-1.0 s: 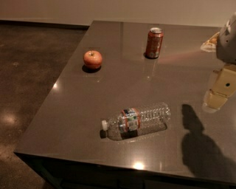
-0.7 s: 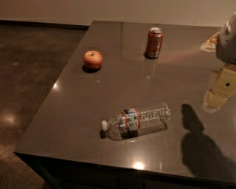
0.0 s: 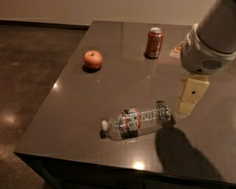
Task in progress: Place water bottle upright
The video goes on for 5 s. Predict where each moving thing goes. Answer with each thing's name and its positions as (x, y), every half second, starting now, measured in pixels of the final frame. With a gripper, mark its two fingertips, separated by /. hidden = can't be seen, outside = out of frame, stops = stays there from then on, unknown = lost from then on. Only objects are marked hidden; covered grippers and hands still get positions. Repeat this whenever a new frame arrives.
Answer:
clear plastic water bottle: (137, 118) (137, 118) (137, 118) (137, 118) (136, 118) (136, 117) (138, 107) (141, 93) (143, 80) (142, 71) (140, 65)
robot gripper: (181, 116)/(171, 54) (164, 125)/(150, 65) (154, 136)/(135, 78) (149, 142)/(130, 89) (142, 138)/(130, 98) (135, 133)/(129, 107) (133, 120)/(130, 98) (133, 103)/(133, 81) (135, 88)/(136, 67) (132, 77)/(135, 60) (132, 71)/(136, 55)

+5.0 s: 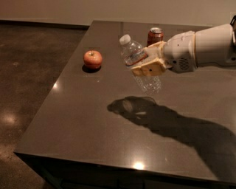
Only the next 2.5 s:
clear plastic water bottle: (140, 65) (138, 65) (135, 64) stops
robot gripper: (132, 71)/(136, 55) (129, 69)/(136, 54) (127, 68)/(134, 54) (126, 68)/(134, 56) (127, 69)/(135, 58) (128, 68)/(137, 56)

